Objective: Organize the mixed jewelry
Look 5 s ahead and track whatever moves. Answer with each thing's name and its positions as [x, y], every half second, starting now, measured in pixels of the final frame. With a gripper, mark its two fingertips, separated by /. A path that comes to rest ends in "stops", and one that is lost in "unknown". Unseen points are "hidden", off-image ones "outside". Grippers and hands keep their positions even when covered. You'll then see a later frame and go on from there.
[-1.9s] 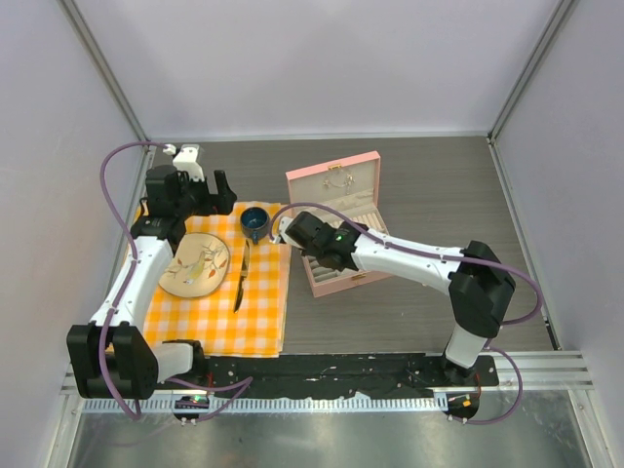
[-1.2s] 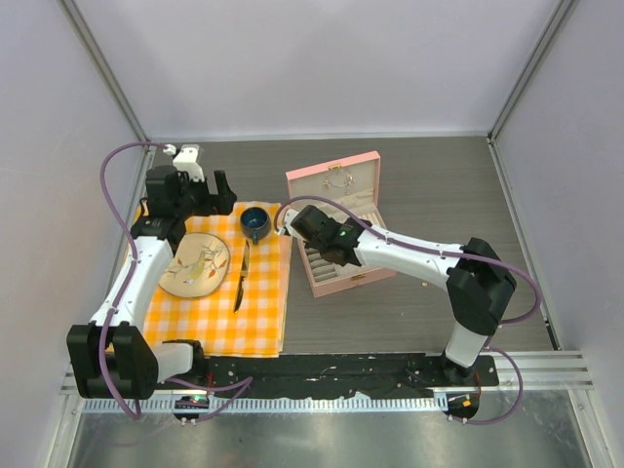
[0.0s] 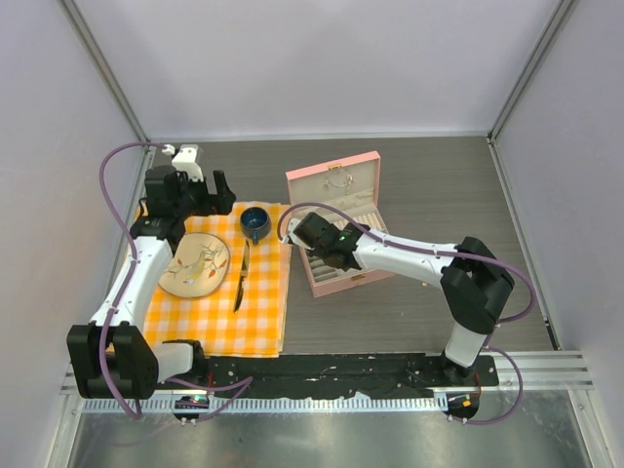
robot's left gripper: [201, 194]/[234, 195] [201, 194]/[233, 195] [202, 194]/[234, 195] [209, 195]/[240, 197] [214, 196]/[244, 202] [229, 204]/[254, 215] [234, 205]/[257, 216] [234, 208]/[256, 219] stops
robot's right gripper: [343, 245]/[345, 239] [347, 239]/[349, 233] [391, 234]/[396, 226] [428, 273]/[435, 267] [450, 279]/[459, 274] [467, 279]/[476, 276] [464, 279]/[472, 277] [460, 279]/[467, 277] [461, 279]/[467, 278] [461, 284]/[467, 282] [463, 285]/[468, 283]

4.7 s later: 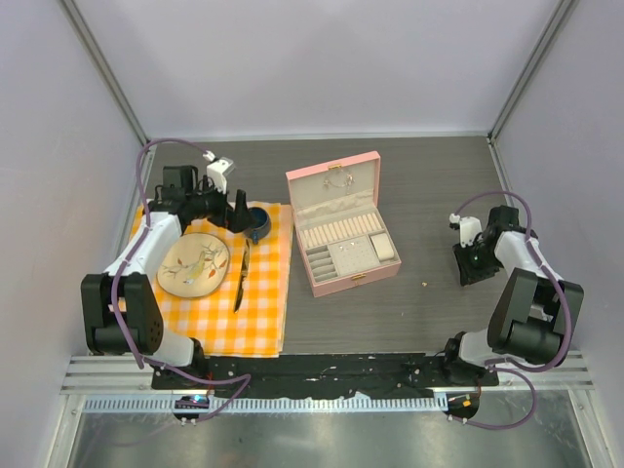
robot's left gripper: [233, 210]/[256, 221] [233, 210]/[256, 222] [233, 211]/[256, 223] [232, 210]/[255, 222] [232, 210]/[255, 222] [236, 211]/[257, 223] [253, 208]/[269, 223] [310, 207]/[320, 230] [342, 197]/[358, 224] [333, 171]/[352, 207] [353, 164]/[357, 208]
robot's right gripper: [463, 283]/[468, 281] [463, 286]/[468, 284] [463, 286]/[467, 285] [463, 287]/[465, 286] [465, 281]/[465, 281] [462, 276]/[462, 276] [425, 248]/[425, 248] [399, 220]/[399, 220] [390, 210]/[390, 210] [389, 207]/[389, 207] [387, 202]/[387, 202]

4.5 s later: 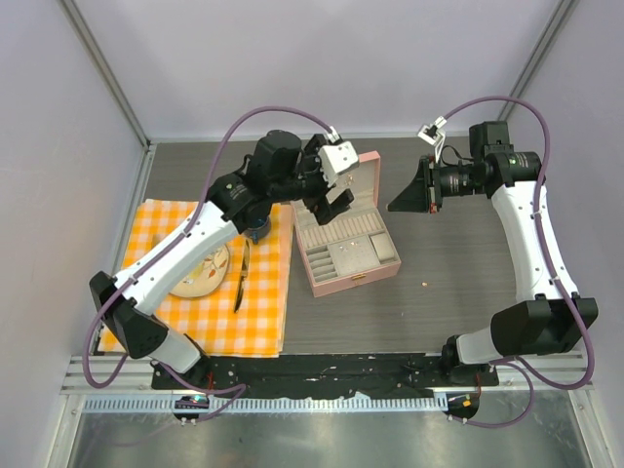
robot's left gripper: [333, 170]/[350, 207] [354, 166]/[358, 210] [379, 185]/[375, 224] [383, 184]/[380, 218] [385, 191]/[382, 218] [385, 194]/[382, 214] [385, 198]/[383, 214] [386, 200]/[384, 213] [386, 202]/[384, 212] stops

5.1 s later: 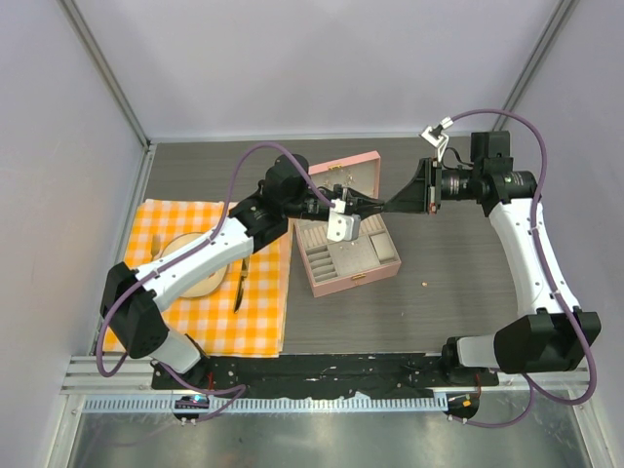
robot's left gripper: [385, 207]/[384, 211] [382, 207]/[382, 211] [360, 219]/[359, 222] [328, 234]/[328, 238] [321, 246]/[321, 249] [339, 236]/[339, 239] [344, 248]/[344, 251] [349, 253]/[349, 256] [352, 255]/[352, 258] stops
robot's right gripper: [384, 208]/[384, 207] [385, 210]/[386, 208] [395, 204]/[399, 202] [399, 200]/[403, 198] [408, 195]/[413, 194] [418, 194]/[423, 193] [422, 196]/[427, 195] [422, 197]/[428, 196] stops

